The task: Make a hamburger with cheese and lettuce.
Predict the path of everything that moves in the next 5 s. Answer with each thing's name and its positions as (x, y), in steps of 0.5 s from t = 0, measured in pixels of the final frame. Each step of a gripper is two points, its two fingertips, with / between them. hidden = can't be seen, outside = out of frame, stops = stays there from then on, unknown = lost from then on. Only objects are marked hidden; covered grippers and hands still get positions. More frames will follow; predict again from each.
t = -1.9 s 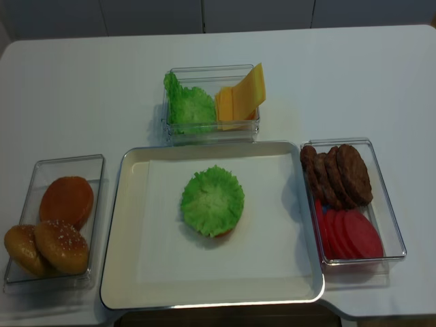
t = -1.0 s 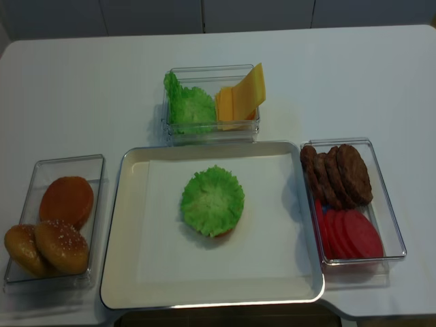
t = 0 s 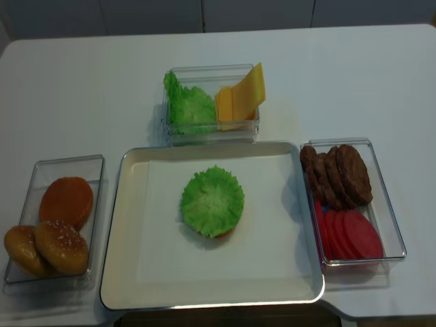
black robot gripper: outside outside outside (379, 237)/(411, 244) (332, 212)/(365, 212) (307, 212)/(339, 209) (303, 220)/(334, 217) (302, 223)/(333, 220) (310, 236)/(340, 232) (310, 240)/(340, 237) (310, 236)/(334, 234)

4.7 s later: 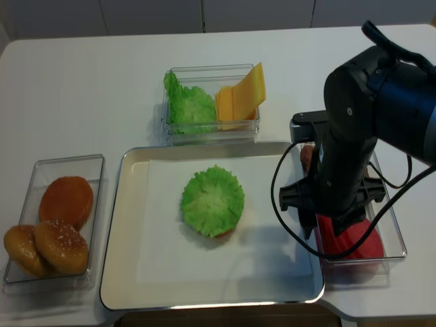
red tomato slice: (322, 229) (322, 229) (321, 229) (321, 229) (321, 220) (313, 190) (293, 169) (267, 167) (242, 166) (236, 170) (236, 176)
black robot gripper: (307, 238)/(337, 236) (312, 235)/(332, 233) (317, 232)/(328, 230) (320, 230)/(326, 229) (320, 216)/(326, 215) (313, 184)/(320, 183) (292, 163)/(299, 161) (265, 160)/(272, 159) (239, 157)/(245, 156) (232, 162)/(239, 161) (232, 170)/(239, 168)

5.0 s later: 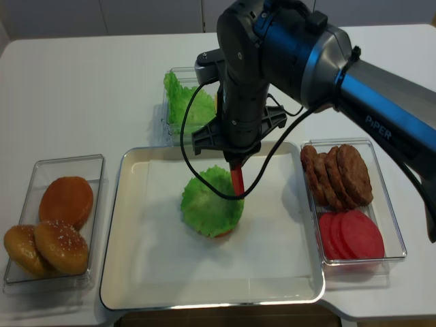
red tomato slice: (236, 176) (236, 178) (236, 180) (235, 181) (234, 181) (233, 182) (233, 182) (232, 183) (231, 185) (231, 187) (229, 189)
black robot gripper: (232, 170)/(239, 168) (232, 172)/(239, 170) (232, 174)/(238, 172) (231, 175)/(237, 173) (230, 176)/(236, 174) (228, 177)/(235, 174) (228, 178)/(235, 175) (226, 179)/(235, 176) (224, 181)/(235, 177) (222, 183)/(233, 178) (220, 185)/(231, 180)

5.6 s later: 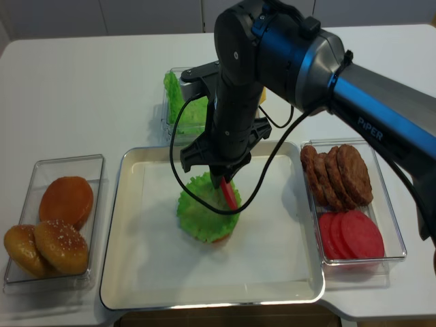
red tomato slice: (228, 191) (227, 193) (219, 197) (209, 201) stops
black robot gripper: (217, 188)/(228, 183) (213, 190)/(225, 185) (210, 192)/(225, 186) (208, 194)/(225, 186) (213, 181)/(232, 172) (245, 165)/(265, 156) (315, 177)/(338, 177) (400, 207)/(428, 218) outside outside outside

